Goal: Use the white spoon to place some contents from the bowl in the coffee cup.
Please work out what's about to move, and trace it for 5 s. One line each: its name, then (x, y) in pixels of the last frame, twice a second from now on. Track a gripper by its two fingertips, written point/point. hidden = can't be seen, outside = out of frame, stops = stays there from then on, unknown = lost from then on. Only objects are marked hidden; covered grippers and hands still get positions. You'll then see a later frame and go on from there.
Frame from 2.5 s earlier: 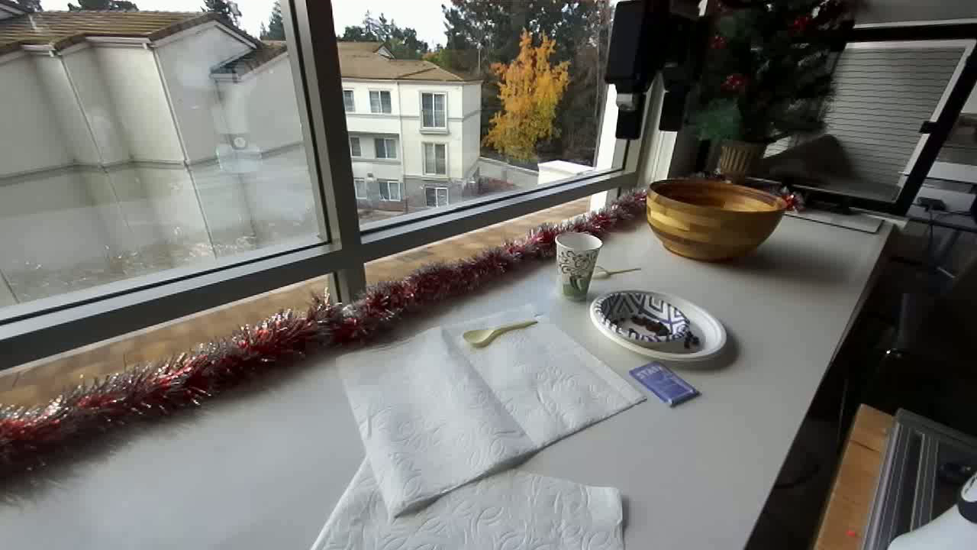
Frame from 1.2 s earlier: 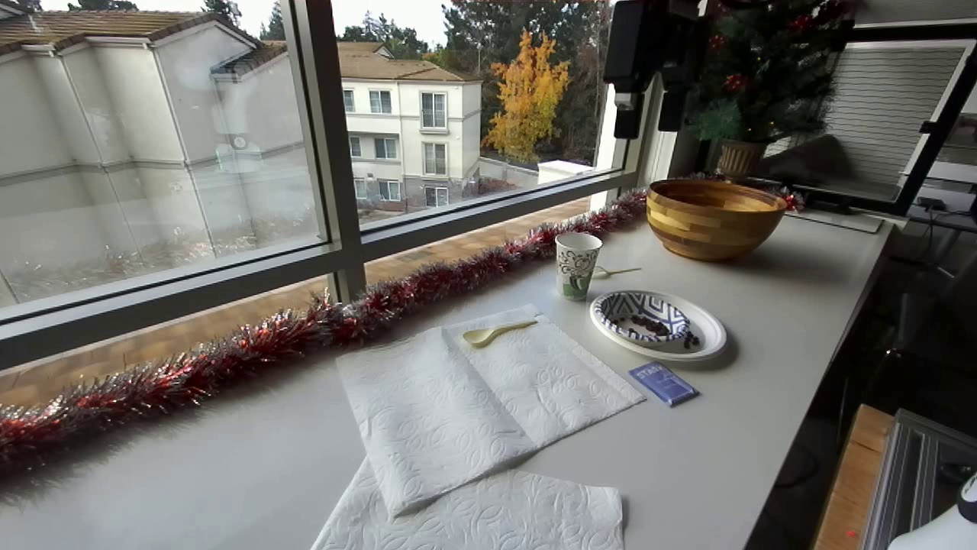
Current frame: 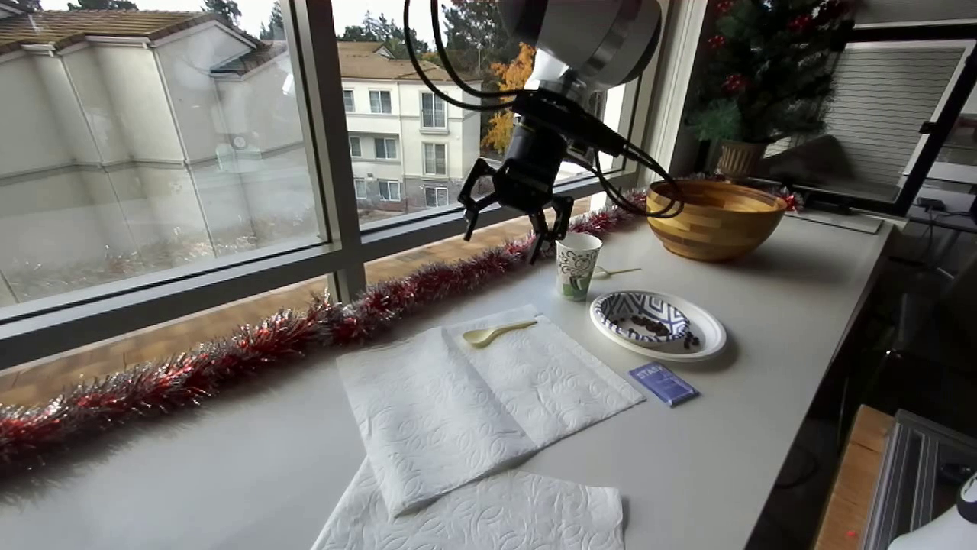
gripper: (530, 264)/(472, 242) (502, 292)/(454, 265) (499, 296)/(453, 267) (514, 310)/(471, 284) (514, 323)/(491, 310) (500, 323)/(498, 323) (503, 324)/(486, 313) (503, 325)/(488, 315) (508, 327)/(487, 315) (513, 332)/(490, 319) (511, 333)/(500, 327)

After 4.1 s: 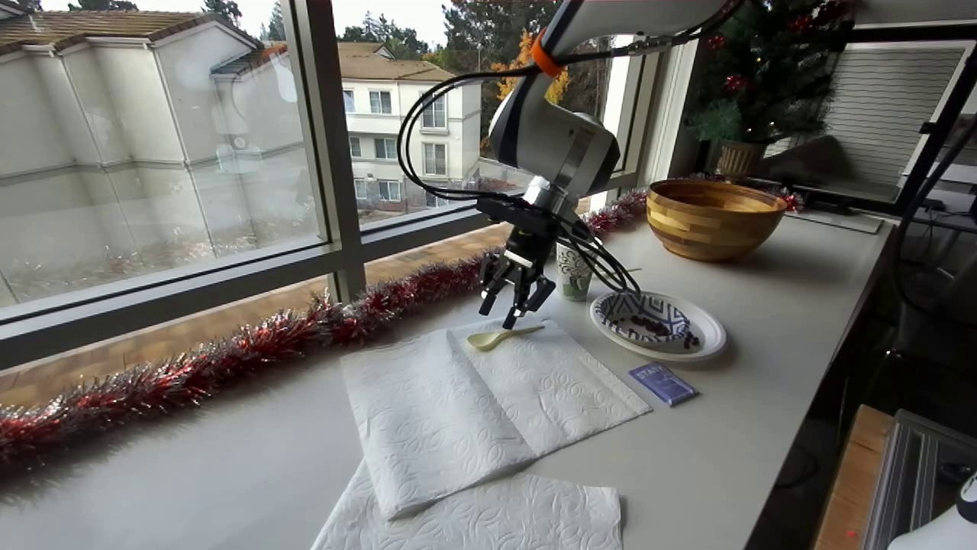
white plastic spoon: (499, 336) (500, 336) (505, 326) (512, 312) (549, 303) (601, 292) (631, 278) (646, 280) (653, 293) stops
gripper: (509, 328)/(487, 315) (515, 334)/(493, 321) (508, 332)/(502, 328) (515, 313)/(509, 310) (557, 296)/(549, 293) (611, 295)/(604, 292) (642, 272)/(635, 269) (657, 270)/(651, 267) (666, 287)/(659, 285) stops

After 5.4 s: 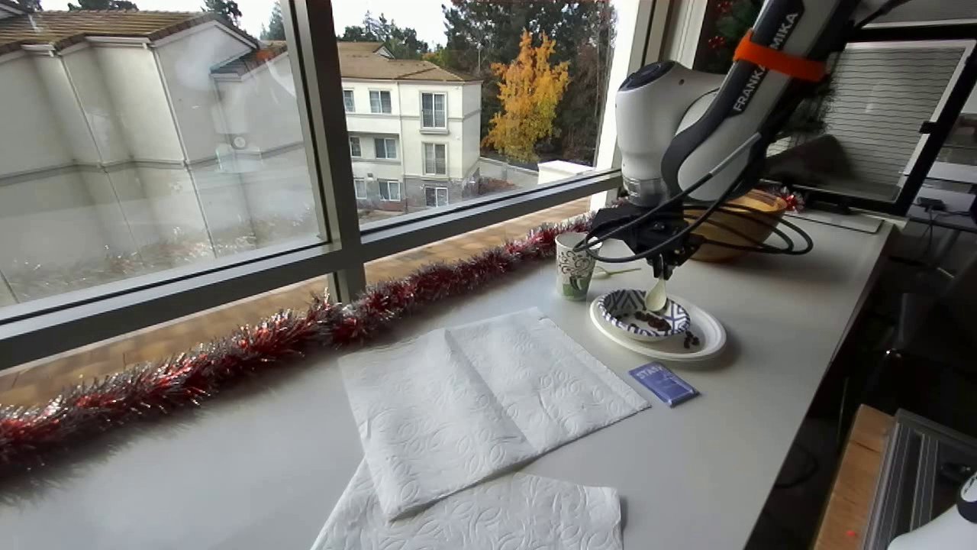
white plastic spoon: (658, 290) (652, 293) (650, 293) (655, 294) (656, 298) (655, 302) (652, 308) (645, 313) (640, 316) (639, 318) (632, 319)
gripper: (665, 275)/(659, 273) (656, 277)/(650, 275) (653, 274)/(646, 273) (661, 272)/(654, 272) (660, 280)/(653, 279) (659, 285)/(652, 284) (656, 295)/(649, 294) (648, 304)/(641, 303) (645, 311)/(638, 309) (646, 315)/(639, 313) (638, 316)/(631, 314)

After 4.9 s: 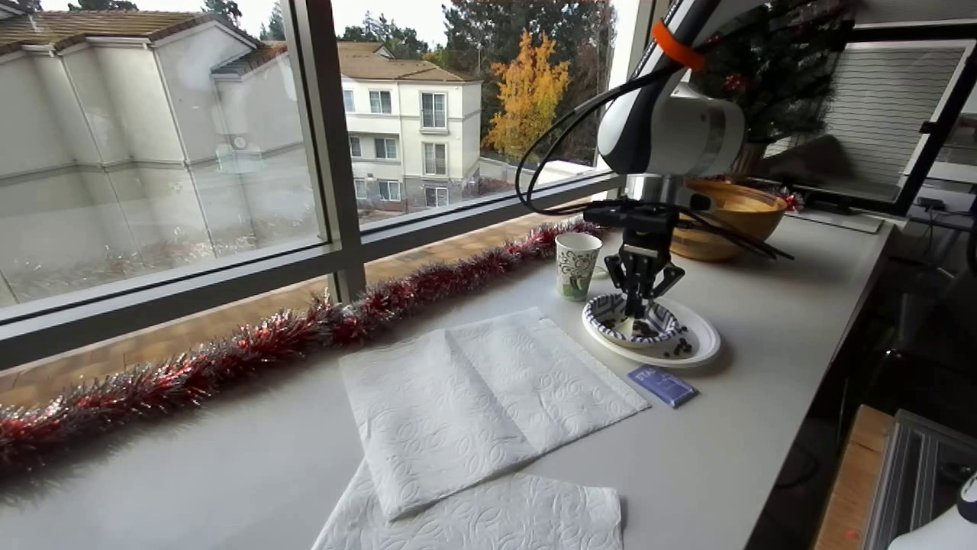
white plastic spoon: (632, 319) (629, 314) (629, 310) (640, 285) (637, 258) (615, 244) (594, 230) (595, 225) (604, 224) (601, 217) (591, 207)
gripper: (639, 317)/(632, 314) (635, 313)/(629, 311) (634, 308)/(627, 306) (651, 287)/(644, 285) (646, 236)/(640, 233) (623, 211)/(619, 208) (607, 218)/(604, 215) (602, 234)/(599, 231) (615, 228)/(611, 224) (611, 202)/(607, 198) (595, 195)/(590, 191)

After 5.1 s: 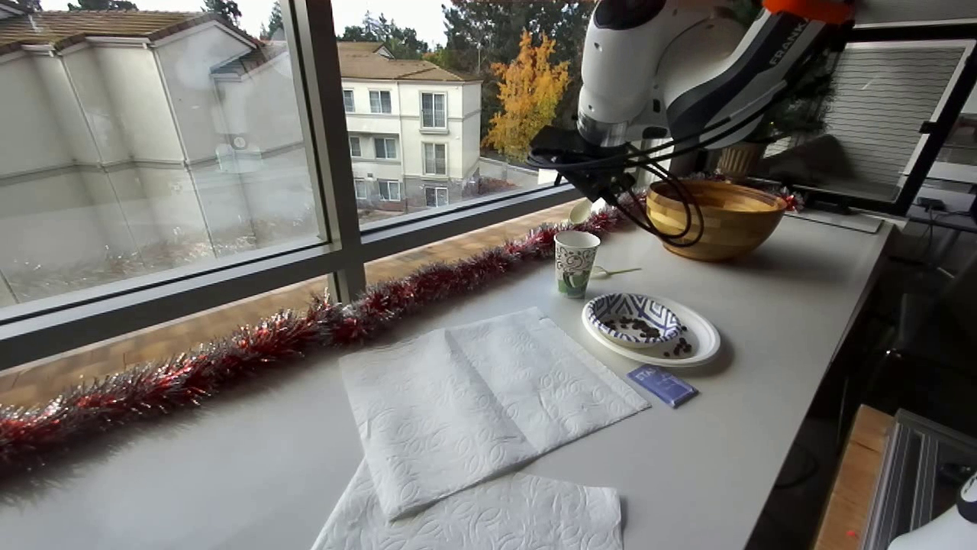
white plastic spoon: (588, 205) (588, 208) (572, 217) (561, 252) (557, 289) (543, 302) (526, 310) (513, 327) (511, 341) stops
gripper: (596, 194)/(592, 190) (599, 197)/(595, 192) (585, 209)/(579, 204) (565, 251)/(558, 247) (565, 285)/(558, 281) (552, 302)/(545, 299) (535, 308)/(529, 305) (524, 326)/(519, 323) (524, 343)/(515, 336) (573, 320)/(536, 304) (608, 295)/(556, 280)

